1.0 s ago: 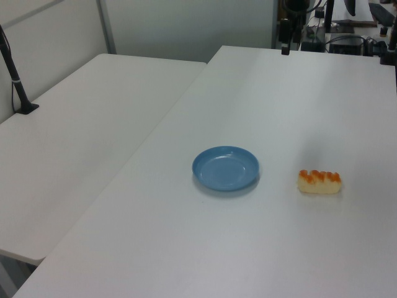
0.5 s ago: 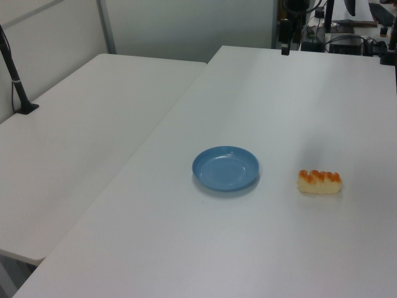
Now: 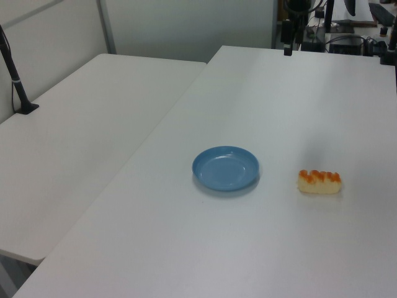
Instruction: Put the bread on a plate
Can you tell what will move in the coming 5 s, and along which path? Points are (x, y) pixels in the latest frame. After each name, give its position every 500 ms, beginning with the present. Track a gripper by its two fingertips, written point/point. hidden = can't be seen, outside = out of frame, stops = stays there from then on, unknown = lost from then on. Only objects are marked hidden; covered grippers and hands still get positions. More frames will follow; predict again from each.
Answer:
bread roll with orange top: (319, 182) (319, 182) (319, 182) (319, 182) (319, 182) (319, 182) (319, 182) (319, 182) (319, 182) (320, 180) (321, 169)
gripper: (299, 44)/(288, 56) (299, 44)/(289, 55) (299, 43)/(289, 55) (300, 43)/(290, 55) (301, 47)/(292, 60) (301, 73)/(295, 88) (303, 116)/(304, 134) (311, 150)/(316, 170) (319, 167)/(327, 188) (319, 178)/(325, 197) (320, 182)/(322, 189)

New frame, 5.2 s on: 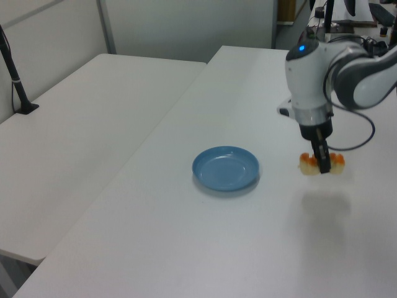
bread roll with orange top: (322, 164) (313, 126) (280, 105) (250, 102) (237, 105) (235, 125) (230, 153) (227, 163) stops
gripper: (323, 168)/(325, 175) (314, 127)/(316, 133) (283, 108)/(282, 114) (245, 110)/(242, 116) (239, 108)/(235, 114) (239, 126)/(235, 132) (235, 156)/(229, 165) (235, 155)/(222, 172) (232, 133)/(218, 150) (262, 74)/(249, 89) (285, 47)/(276, 61)

